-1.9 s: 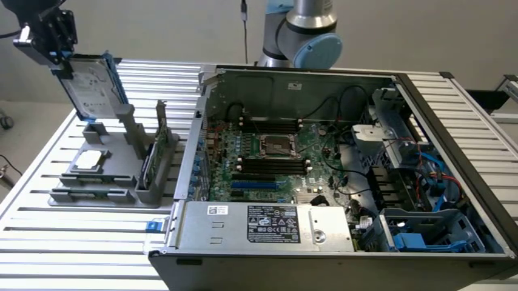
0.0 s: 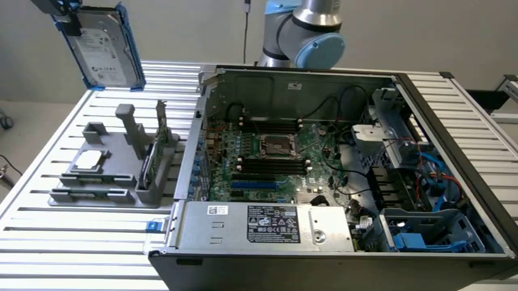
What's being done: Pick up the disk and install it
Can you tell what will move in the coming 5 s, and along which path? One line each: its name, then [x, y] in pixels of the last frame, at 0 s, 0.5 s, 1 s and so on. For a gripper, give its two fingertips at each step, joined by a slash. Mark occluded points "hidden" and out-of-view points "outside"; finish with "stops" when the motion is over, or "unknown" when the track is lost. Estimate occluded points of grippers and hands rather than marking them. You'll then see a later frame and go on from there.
hard disk in blue caddy: [102, 49] [112, 45] [121, 41] [131, 38] [141, 34] [152, 32] [164, 31] [178, 31] [192, 33] [207, 33] [221, 33]
gripper: [84, 33]/[79, 39] [92, 22]/[87, 29] [102, 15]/[97, 21] [113, 12]/[108, 18] [124, 11]/[119, 17] [135, 10]/[131, 16] [147, 7]/[144, 13] [161, 8]/[158, 15] [176, 10]/[173, 17] [190, 12]/[188, 18] [203, 9]/[202, 16]

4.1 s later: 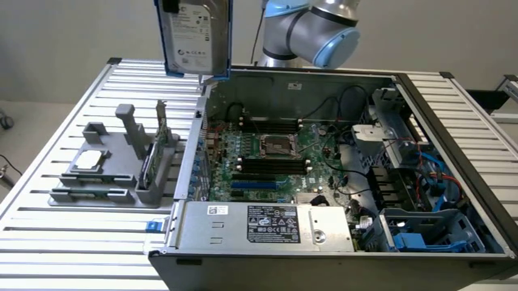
hard disk in blue caddy: [195, 33] [210, 33] [223, 33] [237, 32] [249, 35] [261, 38] [273, 42] [285, 45] [299, 48] [313, 51] [329, 54]
gripper: [178, 11]/[176, 17] [193, 11]/[191, 18] [206, 8]/[204, 15] [219, 8]/[218, 14] [230, 11]/[230, 18] [244, 15]/[244, 22] [257, 19]/[257, 26] [266, 23]/[267, 30] [279, 27]/[281, 35] [295, 30]/[297, 39] [310, 33]/[313, 42]

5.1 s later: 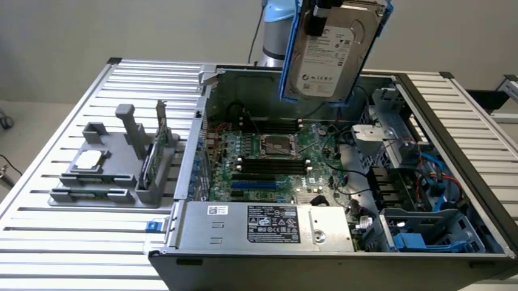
hard disk in blue caddy: [332, 54] [349, 56] [365, 59] [382, 63] [391, 69] [402, 77] [414, 86] [427, 96] [437, 106] [446, 117] [456, 127]
gripper: [313, 34]/[316, 42] [329, 36]/[333, 44] [347, 39]/[352, 48] [363, 45]/[368, 54] [372, 52]/[378, 62] [381, 60]/[388, 71] [391, 68]/[399, 80] [402, 77]/[410, 89] [415, 86]/[424, 99] [429, 95]/[439, 109] [443, 104]/[454, 119]

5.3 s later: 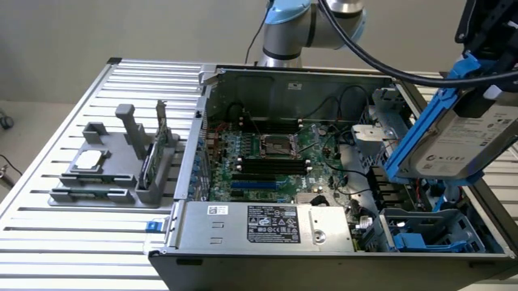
hard disk in blue caddy: [461, 133] [462, 143] [463, 153] [464, 163] [465, 173] [464, 177] [463, 178] [462, 180] [460, 182] [458, 184] [456, 185]
gripper: [451, 110]/[463, 126] [461, 121]/[474, 138] [468, 135]/[481, 152] [464, 143]/[477, 162] [459, 149]/[472, 167] [458, 155]/[470, 172] [455, 157]/[467, 175] [455, 158]/[467, 175] [455, 158]/[467, 175] [454, 159]/[466, 176] [450, 161]/[461, 179]

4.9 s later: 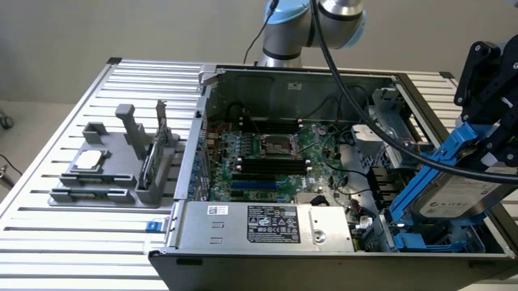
hard disk in blue caddy: [456, 185] [455, 187] [453, 189] [452, 190] [451, 192] [448, 194] [446, 196] [444, 197] [442, 199] [439, 202] [437, 204]
gripper: [450, 161]/[461, 179] [449, 163]/[460, 180] [446, 165]/[457, 183] [444, 167]/[455, 184] [442, 169]/[453, 186] [440, 171]/[450, 188] [438, 173]/[447, 190] [435, 174]/[445, 191] [432, 175]/[442, 192] [430, 178]/[439, 194] [427, 181]/[436, 197]

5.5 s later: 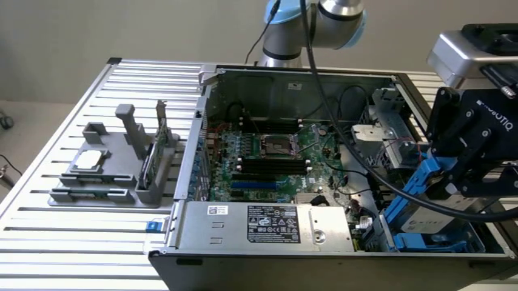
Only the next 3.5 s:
hard disk in blue caddy: [435, 206] [431, 210] [428, 214] [424, 217] [420, 221] [417, 224] [414, 227] [412, 231]
gripper: [424, 184]/[432, 200] [421, 188]/[429, 204] [417, 192]/[425, 208] [414, 195]/[421, 211] [410, 199]/[417, 215] [407, 202]/[414, 218] [405, 205]/[411, 220] [402, 206]/[409, 222]

